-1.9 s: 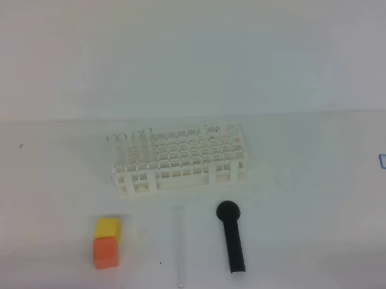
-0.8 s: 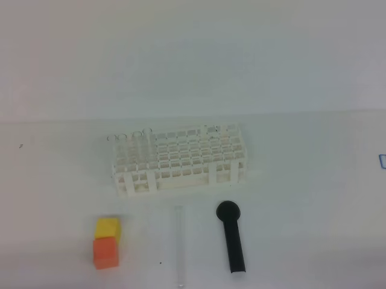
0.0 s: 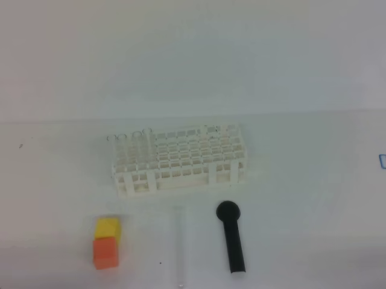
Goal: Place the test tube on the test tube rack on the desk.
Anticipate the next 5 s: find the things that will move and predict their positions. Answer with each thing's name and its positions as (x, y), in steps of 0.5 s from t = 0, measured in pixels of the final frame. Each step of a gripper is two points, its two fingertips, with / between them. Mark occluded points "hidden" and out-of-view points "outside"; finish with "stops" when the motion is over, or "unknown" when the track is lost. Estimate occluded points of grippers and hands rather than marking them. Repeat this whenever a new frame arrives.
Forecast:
left gripper: outside outside outside outside outside outside (100, 232)/(121, 246) (113, 245)/(137, 255) (131, 262)/(159, 269) (150, 277)/(179, 273) (157, 276)/(186, 274)

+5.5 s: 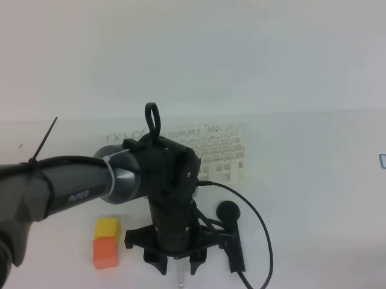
clear glass test tube: (180, 247) (180, 247) (180, 247) (175, 237) (196, 178) (204, 131) (182, 152) (180, 155) (184, 129) (181, 112) (171, 119)
left gripper: (164, 275)/(193, 275) (166, 274)/(195, 274) (166, 275)/(193, 277) (166, 265)/(181, 267) (184, 191)/(195, 194) (183, 145)/(199, 160) (172, 178)/(187, 185) (171, 181)/(186, 188) (172, 154)/(187, 161) (172, 136)/(188, 144) (169, 145)/(185, 151)

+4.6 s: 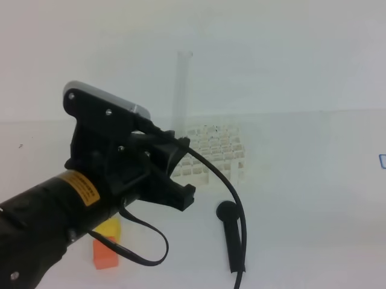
clear glass test tube: (180, 108) (168, 122) (164, 141) (171, 146) (185, 171) (183, 173) (181, 175) (188, 176) (198, 177) (207, 177) (210, 178)
left gripper: (173, 133)/(188, 140) (168, 148)/(184, 154) (166, 164)/(182, 169) (173, 167)/(188, 174) (183, 189)/(197, 198) (182, 191)/(197, 200) (182, 192)/(196, 203) (190, 193)/(205, 204) (200, 194)/(217, 204) (210, 195)/(229, 205) (202, 185)/(225, 198)
right gripper: outside outside outside (336, 213)/(339, 202) (301, 244)/(301, 232) (266, 244)/(267, 230) (232, 244)/(233, 228) (212, 222)/(214, 206) (196, 195)/(199, 178) (181, 168)/(183, 151) (179, 166)/(182, 148)

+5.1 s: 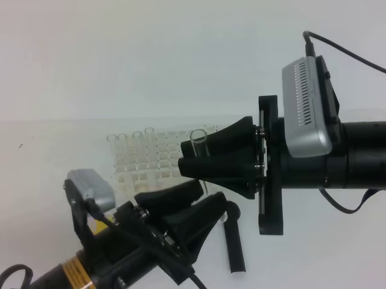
clear glass test tube: (210, 178) (238, 129) (288, 152) (304, 202) (301, 212) (300, 214) (299, 216) (298, 217) (297, 217) (297, 217) (293, 220)
left gripper: (199, 183)/(224, 196) (153, 174)/(178, 181) (114, 173)/(129, 180) (142, 181)/(151, 190) (153, 194)/(159, 200) (133, 184)/(139, 190) (113, 174)/(119, 180) (76, 176)/(83, 183) (14, 197)/(23, 204) outside (8, 250)/(20, 256)
right gripper: (179, 167)/(182, 148) (210, 116)/(217, 98) (256, 137)/(264, 117) (273, 187)/(280, 169) (270, 197)/(277, 179) (269, 200)/(275, 181) (268, 203)/(274, 183) (267, 204)/(273, 185) (267, 205)/(272, 185) (267, 205)/(272, 185) (262, 208)/(268, 188)

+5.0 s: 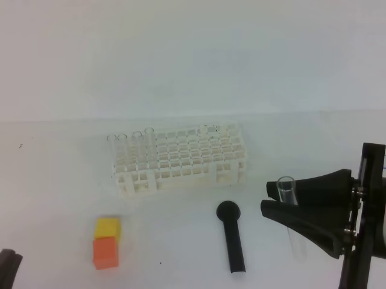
clear glass test tube: (293, 220) (293, 220) (293, 221) (292, 223) (293, 232) (314, 211) (303, 172) (232, 161) (197, 146) (168, 125) (168, 125)
left gripper: (8, 250)/(20, 256) (12, 256)/(24, 262) stops
right gripper: (262, 208)/(267, 188) (262, 209)/(267, 189) (261, 210)/(267, 190) (260, 212)/(266, 192) (260, 222)/(265, 202) (284, 199)/(295, 184) (281, 154)/(298, 145) (214, 142)/(228, 133) (177, 125)/(192, 118) (150, 100)/(164, 95) (152, 100)/(166, 96)

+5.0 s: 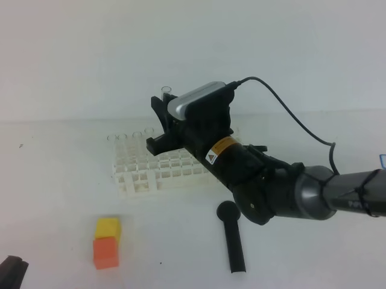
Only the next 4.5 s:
clear glass test tube: (168, 124) (166, 138) (167, 148) (166, 155) stops
right gripper: (153, 99)/(166, 95) (149, 114)/(162, 109) (149, 118)/(162, 110) (154, 107)/(168, 98) (189, 73)/(194, 67) (236, 106)/(242, 99) (269, 110)/(275, 103) (292, 95)/(298, 89) outside outside

